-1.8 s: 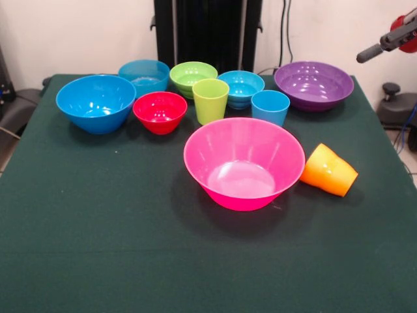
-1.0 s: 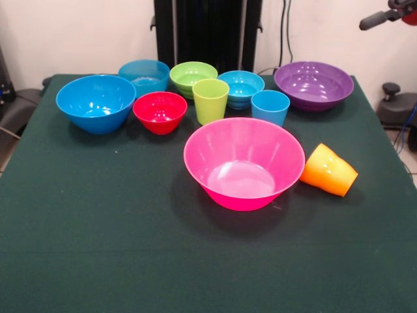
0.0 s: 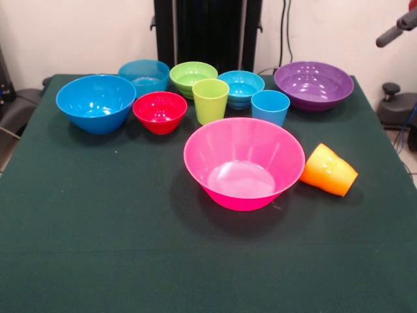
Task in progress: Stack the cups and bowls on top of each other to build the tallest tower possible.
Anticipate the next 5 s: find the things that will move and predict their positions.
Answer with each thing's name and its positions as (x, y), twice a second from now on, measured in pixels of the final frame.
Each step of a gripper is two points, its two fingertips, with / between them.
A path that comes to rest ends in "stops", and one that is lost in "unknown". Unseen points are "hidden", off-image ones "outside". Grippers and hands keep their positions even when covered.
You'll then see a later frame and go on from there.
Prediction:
gripper: (397, 17)/(380, 33) (405, 38)/(394, 49) (414, 25)/(406, 35) outside/(377, 3) outside/(339, 3) (335, 20)/(335, 20) (332, 33)/(333, 30) (296, 44)/(299, 40) (272, 83)/(275, 76) (280, 111)/(282, 101) (287, 118)/(289, 108)

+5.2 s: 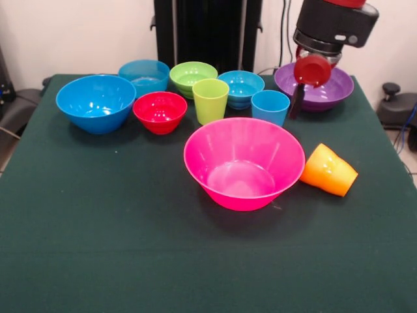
gripper: (290, 117)/(292, 106) (290, 108)/(291, 97) (294, 107)/(292, 97) (305, 107)/(300, 97) (306, 106)/(300, 96) (284, 93)/(280, 84) (266, 84)/(263, 75) (278, 86)/(273, 76) (284, 88)/(278, 77) (271, 94)/(266, 83) (261, 103)/(257, 92)

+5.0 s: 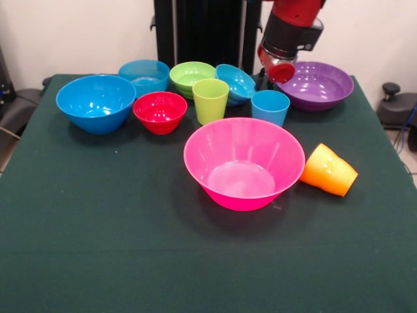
gripper: (261, 103)/(257, 92) (262, 106)/(257, 95) (273, 96)/(268, 86) (284, 83)/(279, 74) (287, 83)/(281, 74) (281, 87)/(277, 77) (277, 92)/(272, 81) (275, 94)/(271, 84) (272, 103)/(267, 93) (262, 110)/(258, 100) (255, 110)/(251, 99)

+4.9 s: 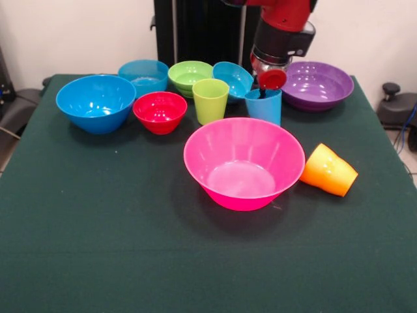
blue cup: (264, 110) (259, 110) (260, 111) (263, 109) (281, 95) (283, 73) (266, 53) (257, 52) (262, 87) (264, 117) (257, 117)
gripper: (255, 110)/(251, 99) (255, 106)/(254, 103) (253, 106)/(253, 106) (256, 103)/(256, 103) (273, 87)/(273, 87) (275, 59)/(275, 59) (257, 34)/(257, 34) (247, 38)/(247, 38) (253, 78)/(253, 78) (254, 108)/(254, 108) (247, 106)/(247, 106)

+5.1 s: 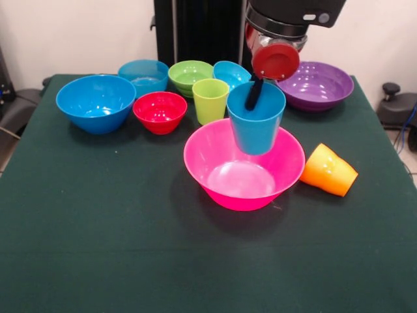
blue cup: (255, 117) (248, 118) (242, 132) (237, 145) (233, 154) (234, 156) (238, 156) (246, 160) (246, 162) (247, 162) (242, 160)
gripper: (247, 105)/(247, 105) (239, 106)/(239, 106) (234, 118)/(234, 118) (228, 134)/(228, 134) (225, 144)/(225, 144) (225, 145)/(225, 145) (230, 146)/(230, 146) (237, 150)/(237, 150) stops

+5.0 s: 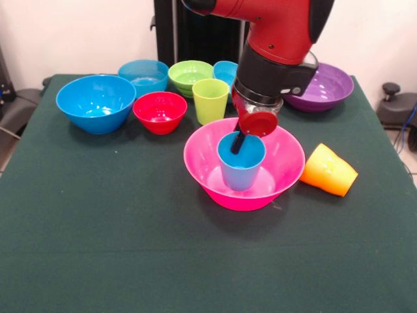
blue cup: (241, 160) (235, 161) (235, 165) (238, 170) stops
gripper: (233, 150)/(233, 150) (226, 151)/(226, 151) (227, 154)/(227, 154) (230, 160)/(230, 160) (231, 161)/(231, 161) (230, 163)/(229, 157) (237, 167)/(232, 152) (242, 159)/(237, 143) (256, 113)/(252, 98) (264, 74)/(261, 60) (240, 56)/(236, 42)

